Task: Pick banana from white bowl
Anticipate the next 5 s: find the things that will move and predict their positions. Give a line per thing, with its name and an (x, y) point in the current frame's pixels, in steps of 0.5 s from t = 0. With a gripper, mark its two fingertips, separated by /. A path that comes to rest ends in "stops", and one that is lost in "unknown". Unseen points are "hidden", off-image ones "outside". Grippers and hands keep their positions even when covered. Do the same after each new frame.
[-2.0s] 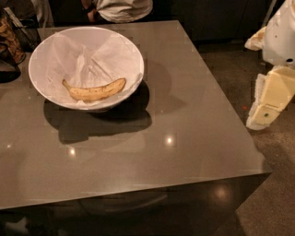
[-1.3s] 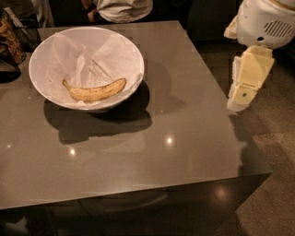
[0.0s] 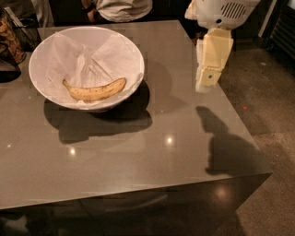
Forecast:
robot gripper with yellow fingers: (203, 90)/(187, 16) (192, 83)/(175, 9) (187, 77)/(170, 4) (176, 69)/(161, 0) (161, 57)/(148, 0) (157, 55)/(144, 0) (145, 58)/(135, 0) (129, 59)/(123, 1) (106, 53)/(105, 0) (92, 53)/(94, 1) (85, 59)/(90, 7)

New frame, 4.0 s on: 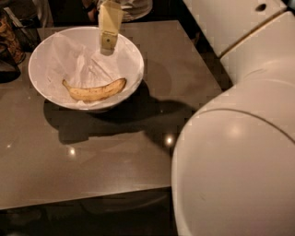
robot gripper with yellow fingers: (106, 53)/(105, 0) (92, 53)/(94, 1) (85, 59)/(90, 7) (84, 68)/(89, 16) (88, 77)/(92, 25) (91, 79)/(94, 28) (95, 82)/(96, 32) (98, 84)/(98, 36) (99, 89)/(100, 42) (98, 94)/(99, 49) (97, 98)/(99, 54)

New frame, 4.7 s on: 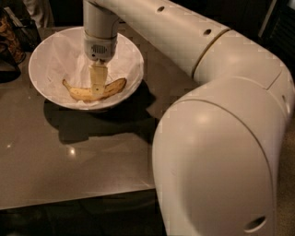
yellow spotted banana: (94, 92) (94, 92) (94, 92) (95, 92) (96, 91) (97, 90) (96, 84) (96, 77) (94, 75) (90, 74) (86, 76)
robot gripper with yellow fingers: (97, 96)/(99, 51) (98, 98)/(99, 55) (98, 100)/(100, 59) (98, 101)/(100, 67) (99, 101)/(100, 81) (99, 99)/(100, 83) (99, 94)/(100, 80) (99, 88)/(99, 73) (97, 87)/(98, 71) (93, 87)/(95, 70) (89, 90)/(91, 73)

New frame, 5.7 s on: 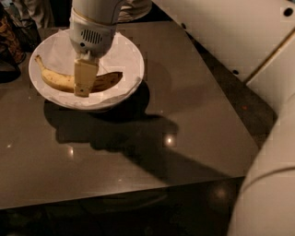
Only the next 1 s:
yellow spotted banana: (79, 81) (75, 89) (74, 96)
robot gripper with yellow fingers: (82, 96)/(84, 77) (77, 106)/(80, 86) (76, 115)/(79, 93)

